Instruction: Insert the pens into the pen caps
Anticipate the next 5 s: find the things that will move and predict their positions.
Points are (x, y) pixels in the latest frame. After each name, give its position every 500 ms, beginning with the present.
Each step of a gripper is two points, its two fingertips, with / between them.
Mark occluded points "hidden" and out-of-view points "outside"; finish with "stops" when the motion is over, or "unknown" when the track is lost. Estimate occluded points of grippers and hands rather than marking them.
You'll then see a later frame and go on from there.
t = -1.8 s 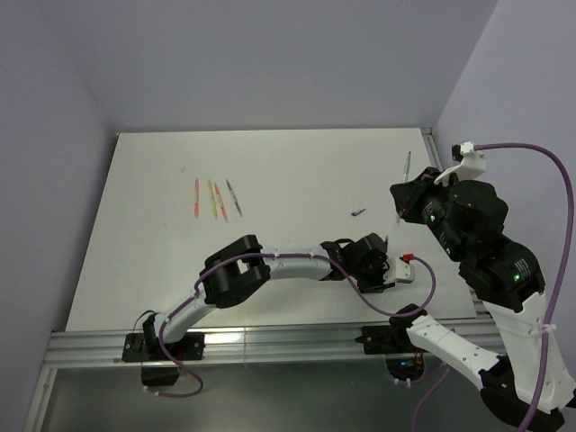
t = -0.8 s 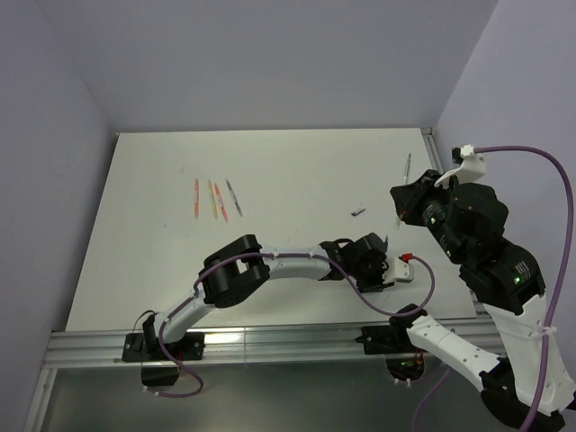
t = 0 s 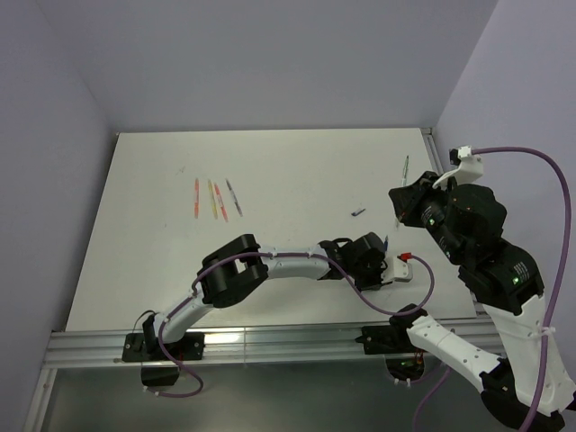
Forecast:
green pen: (402, 193) (390, 190) (377, 188) (329, 187) (294, 190) (285, 193) stops
clear pen cap: hidden hidden (304, 200) (274, 166) (266, 155) (265, 157) (259, 152) (261, 152) (265, 156) (268, 159) (272, 160)
robot's left gripper: (377, 285)/(377, 289) (368, 287)/(369, 289) (323, 217)/(324, 217) (265, 155)/(265, 155) (259, 149)/(260, 149) (273, 165)/(274, 166) (256, 147)/(257, 147) (258, 149)/(259, 149) (262, 151)/(263, 151) (268, 155)/(268, 155) (270, 157)/(271, 157)
robot's right gripper: (393, 189)/(394, 189) (392, 190)/(394, 191) (376, 184)/(377, 184) (309, 186)/(310, 186) (281, 191)/(281, 191) (274, 194)/(275, 194) stops

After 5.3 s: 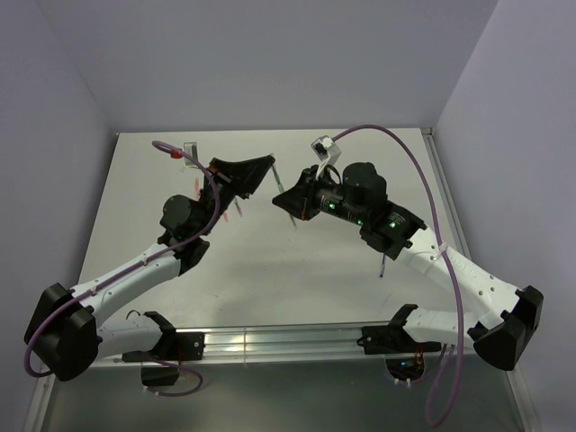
green pen: (284, 196) (286, 193) (289, 192) (291, 192) (294, 193) (297, 194) (301, 193) (304, 193) (305, 193) (307, 187) (310, 180)
clear pen cap: (274, 161) (277, 160) (280, 160) (283, 160) (285, 163) (291, 165) (298, 165) (301, 166) (302, 166) (306, 159) (311, 152)
robot's left gripper: (272, 157)/(272, 158) (276, 157)/(276, 157) (277, 158)/(278, 158) (283, 158)/(284, 158) (285, 162)/(286, 162) (289, 163)/(290, 164) (299, 164)/(299, 165) (302, 163)/(303, 164) (300, 166)/(301, 167) (301, 177)/(305, 182) (282, 160)/(290, 169)
robot's right gripper: (275, 197)/(276, 196) (277, 192)/(278, 192) (279, 191)/(280, 191) (284, 191)/(285, 190) (288, 192)/(289, 192) (291, 193)/(292, 192) (294, 193)/(296, 193) (296, 192)/(298, 191) (298, 195)/(299, 194) (303, 182)/(304, 182) (300, 181)/(301, 181)

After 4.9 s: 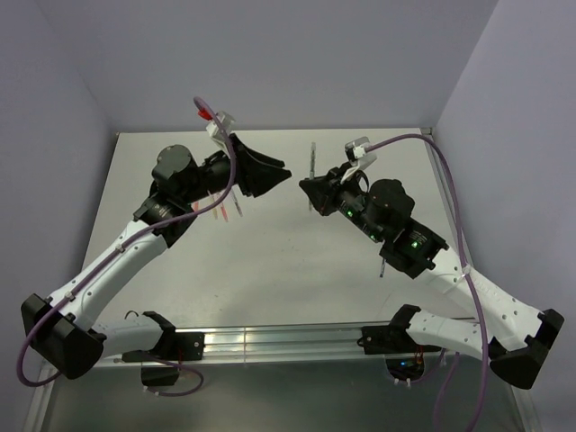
green pen: (311, 178) (296, 192) (294, 191) (293, 190) (292, 190) (290, 191) (288, 194) (285, 196) (282, 197) (280, 193) (278, 190)
clear pen cap: (313, 150) (294, 164) (293, 163) (292, 162) (290, 162) (288, 163) (284, 166) (279, 170) (276, 171) (273, 167) (271, 163)
robot's left gripper: (283, 164)/(291, 172) (284, 149)/(291, 160) (291, 151)/(296, 160) (293, 154)/(296, 160) (294, 157)/(297, 163) (296, 161)/(296, 162) (288, 171)/(288, 171) (283, 175)/(283, 175) (281, 166)/(281, 167) (281, 161)/(281, 161) (276, 159)/(276, 159)
robot's right gripper: (302, 179)/(303, 179) (287, 192)/(288, 191) (284, 191)/(285, 191) (283, 192)/(284, 191) (282, 191)/(283, 190) (282, 191)/(283, 190) (277, 200)/(278, 199) (272, 202)/(273, 201) (275, 194)/(277, 193) (277, 190)/(278, 189) (271, 191)/(272, 190)

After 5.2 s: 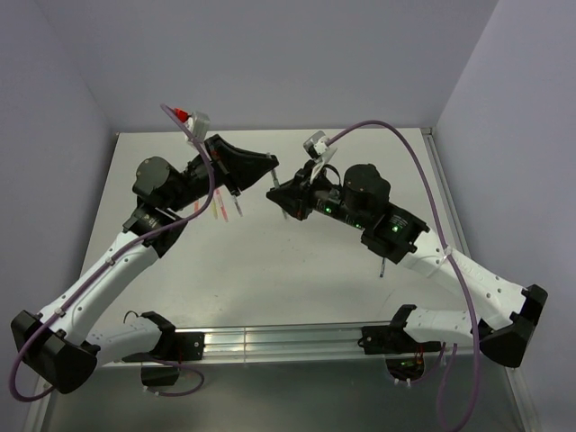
green pen: (277, 188) (276, 196) (275, 201) (276, 199) (276, 195) (280, 186) (284, 178) (283, 184) (281, 204) (280, 210) (278, 210)
clear pen cap: (270, 161) (267, 170) (267, 175) (267, 173) (267, 169) (273, 158) (279, 149) (277, 157) (274, 179) (271, 186) (270, 186)
robot's left gripper: (275, 158)/(275, 158) (273, 171)/(273, 172) (274, 175)/(275, 176) (276, 174)/(276, 175) (274, 169)/(274, 170) (275, 170)/(279, 176) (273, 167)/(278, 177) (254, 161)/(262, 173) (244, 143)/(249, 164) (263, 155)/(261, 178) (274, 160)/(271, 182)
robot's right gripper: (269, 190)/(270, 189) (267, 200)/(268, 198) (266, 203)/(267, 202) (267, 202)/(268, 201) (267, 197)/(268, 196) (268, 186)/(269, 185) (272, 182)/(274, 180) (272, 183)/(273, 182) (269, 212)/(269, 210) stops

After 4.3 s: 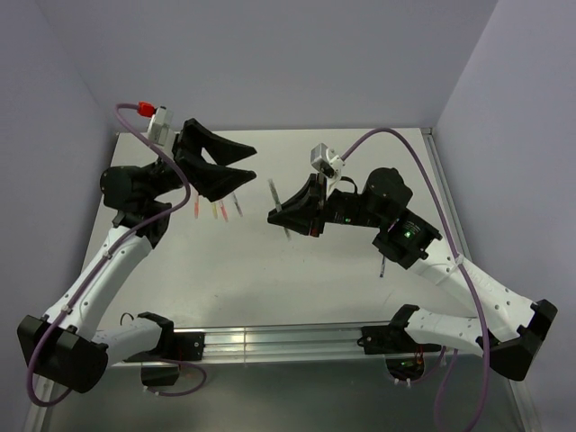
green pen: (280, 211) (279, 210) (278, 208) (279, 204) (279, 201) (281, 199) (285, 195) (289, 190) (290, 186) (292, 182) (293, 179)
robot's left gripper: (255, 150)/(255, 172) (270, 158)/(267, 181) (279, 163)/(276, 181) (283, 172)/(282, 178) (283, 172)/(283, 175) (287, 171)/(287, 174) (288, 167)/(289, 169) (290, 161)/(291, 162) (291, 157)/(293, 158) stops
robot's right gripper: (268, 214)/(269, 213) (267, 215)/(268, 213) (266, 213)/(267, 212) (266, 209)/(267, 207) (267, 205)/(268, 203) (271, 202)/(272, 201) (275, 198)/(276, 197) (281, 192)/(282, 190) (283, 187)/(285, 186) (286, 183)/(287, 182) (290, 181)/(292, 180)

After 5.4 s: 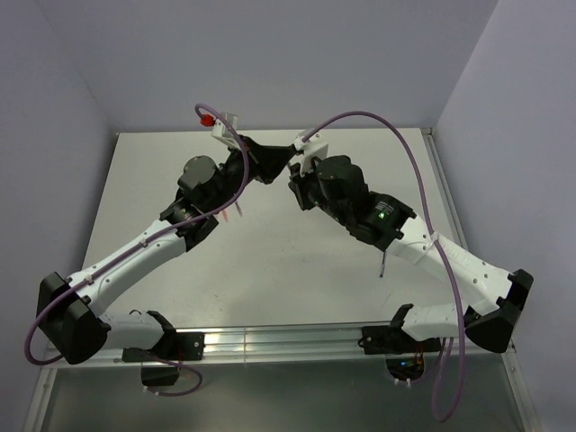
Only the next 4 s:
green pen: (293, 177) (294, 180) (287, 182) (262, 185) (256, 193) (262, 193) (272, 192) (282, 190) (283, 189)
clear pen cap: hidden hidden hidden (258, 168) (252, 178) (258, 179) (267, 178) hidden hidden
robot's left gripper: (294, 152)/(296, 153) (294, 151)/(296, 151) (291, 154)/(293, 154) (256, 160)/(258, 159) (247, 173)/(249, 173) (244, 174)/(250, 172) (244, 170)/(251, 168) (292, 160)/(298, 159) (291, 174)/(296, 174)
robot's right gripper: (292, 179)/(293, 178) (292, 180)/(294, 179) (288, 182)/(298, 175) (309, 182)/(321, 178) (316, 185)/(328, 182) (315, 185)/(327, 182) (327, 179)/(340, 179) (347, 175)/(359, 178) (352, 184)/(363, 187)

